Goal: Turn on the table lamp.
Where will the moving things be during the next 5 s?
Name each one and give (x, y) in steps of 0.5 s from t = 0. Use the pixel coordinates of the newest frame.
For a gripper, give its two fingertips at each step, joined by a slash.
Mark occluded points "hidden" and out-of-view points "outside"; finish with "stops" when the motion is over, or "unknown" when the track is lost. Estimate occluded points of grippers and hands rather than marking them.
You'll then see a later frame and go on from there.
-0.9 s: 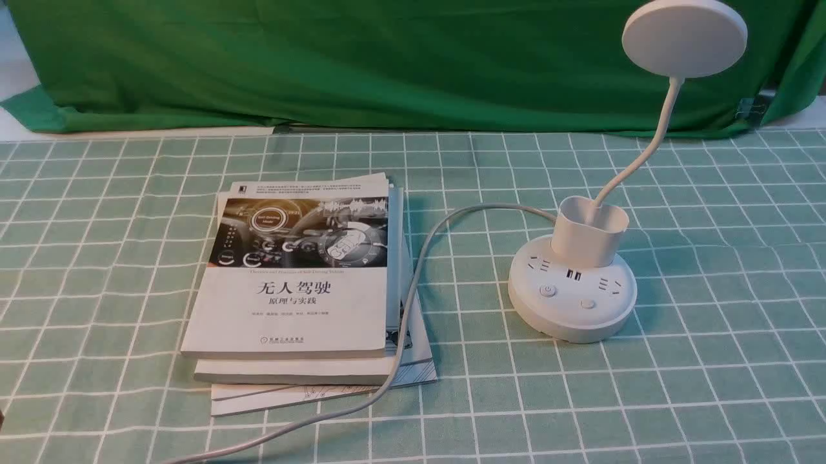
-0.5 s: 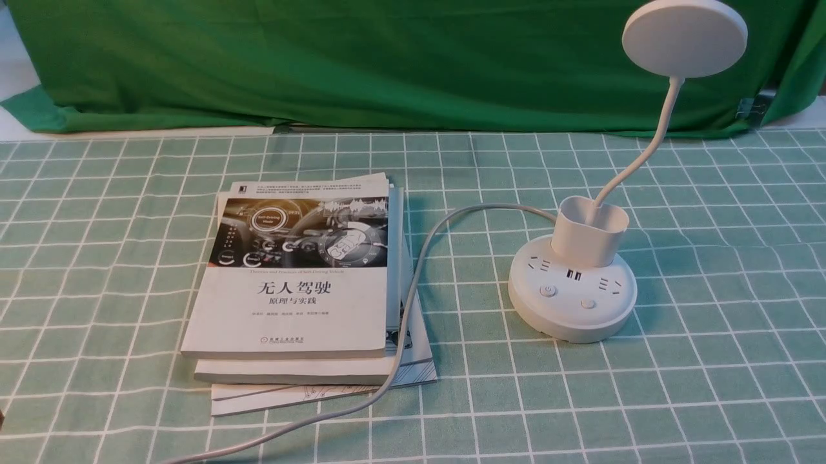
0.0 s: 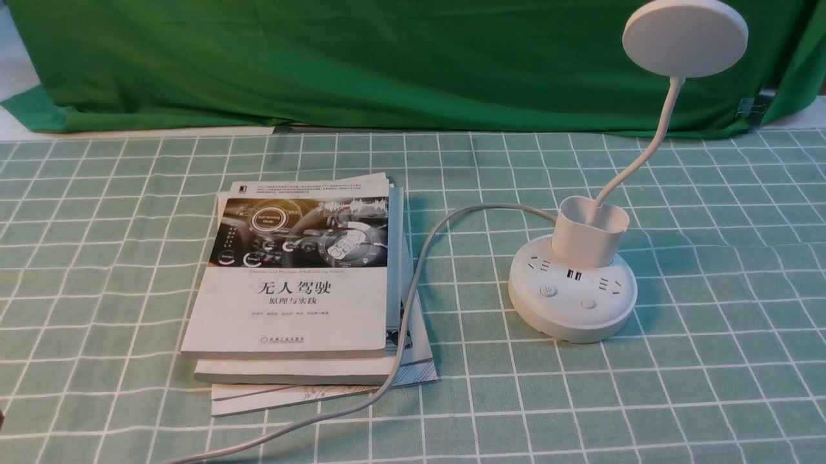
robot's right gripper: outside outside outside outside outside (615, 280)/(618, 278) (577, 298)/(580, 297) (588, 297)/(591, 295) (594, 292)/(596, 290) (589, 298)/(592, 296) (627, 285)/(630, 283)

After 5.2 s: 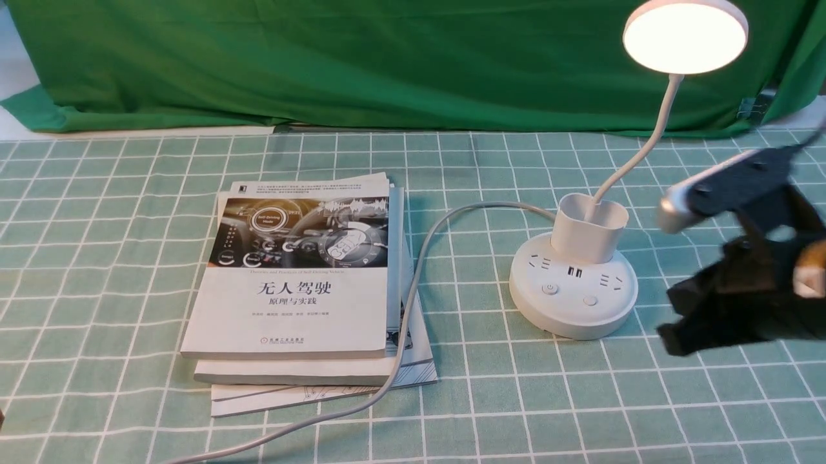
robot's right gripper: (676, 296)/(680, 294) outside outside outside outside stops

